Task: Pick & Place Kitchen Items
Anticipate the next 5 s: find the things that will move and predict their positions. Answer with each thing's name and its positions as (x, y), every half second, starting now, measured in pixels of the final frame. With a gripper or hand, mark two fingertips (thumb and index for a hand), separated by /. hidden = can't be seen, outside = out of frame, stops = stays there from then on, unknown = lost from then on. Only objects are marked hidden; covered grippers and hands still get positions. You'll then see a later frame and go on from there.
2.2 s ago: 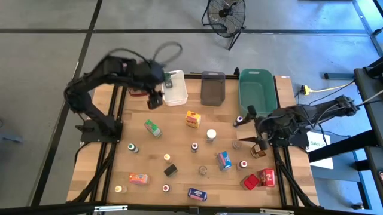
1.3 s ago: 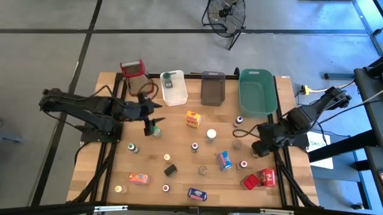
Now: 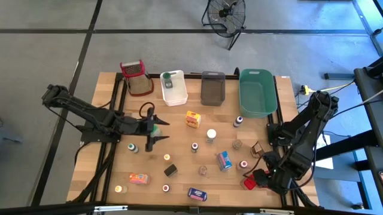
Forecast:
red carton box: (266, 177) (266, 177) (266, 177) (266, 177) (266, 177) (266, 177) hidden hidden (268, 177) (256, 155) (240, 126)
robot's right gripper: (263, 180)/(275, 177) (263, 180)/(275, 177) (266, 180)/(279, 177) (262, 179)/(275, 177) (261, 179)/(275, 177) (263, 180)/(274, 178) (266, 181)/(273, 180) (268, 182)/(275, 181) (274, 180)/(281, 178) (257, 166)/(261, 162) (242, 133)/(246, 128)

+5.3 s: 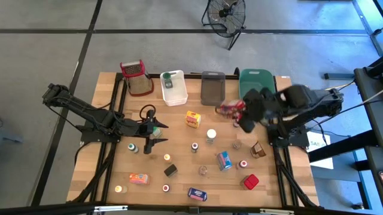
red carton box: (231, 109) (238, 81) (252, 74) (258, 78) (255, 78) (255, 78) (255, 79) (255, 79) (254, 79) (251, 81) (248, 80)
robot's right gripper: (240, 112)/(243, 107) (244, 84)/(249, 81) (255, 73)/(261, 72) (258, 75)/(264, 75) (255, 73)/(260, 72) (258, 75)/(262, 73) (257, 73)/(261, 70) (258, 76)/(260, 72) (256, 76)/(258, 71) (252, 80)/(252, 76) (248, 79)/(248, 74)

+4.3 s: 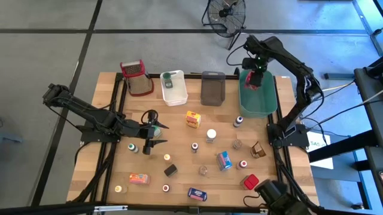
red carton box: (252, 81) (249, 80) (246, 80) (244, 80) stops
human hand: outside outside outside (282, 202)/(281, 191) (283, 202)/(284, 191) (284, 202)/(288, 191) (285, 202)/(289, 191) (285, 202)/(290, 191) (285, 202)/(289, 191) stops
robot's right gripper: (255, 79)/(256, 75) (249, 81)/(249, 76) (246, 78)/(247, 73) (246, 79)/(245, 74) stops

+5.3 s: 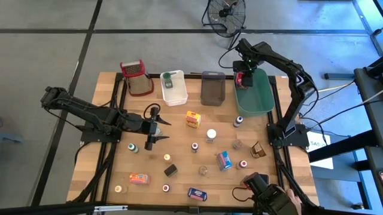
robot's right gripper: (243, 79)/(244, 74) (243, 80)/(244, 74) (243, 80)/(244, 75) (243, 80)/(244, 75) (243, 80)/(244, 72) (245, 76)/(246, 69) (237, 77)/(238, 68) (227, 95)/(229, 87) (229, 117)/(235, 111) (243, 123)/(252, 120) (240, 119)/(248, 114)

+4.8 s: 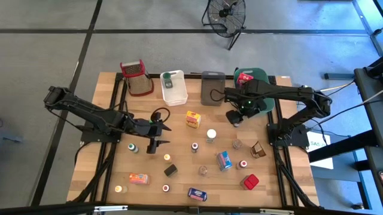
robot's right gripper: (239, 121)/(248, 117) (238, 118)/(246, 114) (240, 123)/(248, 119) (236, 121)/(244, 117) (234, 121)/(242, 117) (234, 123)/(242, 119) stops

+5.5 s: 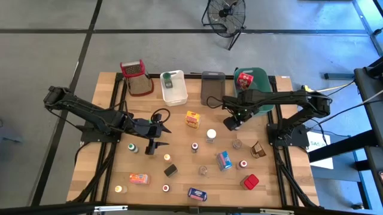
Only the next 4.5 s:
small dark bottle with white cap: (238, 124) hidden hidden hidden hidden hidden hidden hidden (220, 100) (220, 100)
robot's right gripper: (236, 125)/(240, 122) (231, 118)/(235, 114) (223, 97)/(227, 92) (219, 93)/(222, 88) (220, 98)/(223, 94) (219, 100)/(222, 95) (219, 102)/(221, 97) (218, 103)/(222, 96) (216, 98)/(221, 91) (211, 99)/(215, 91)

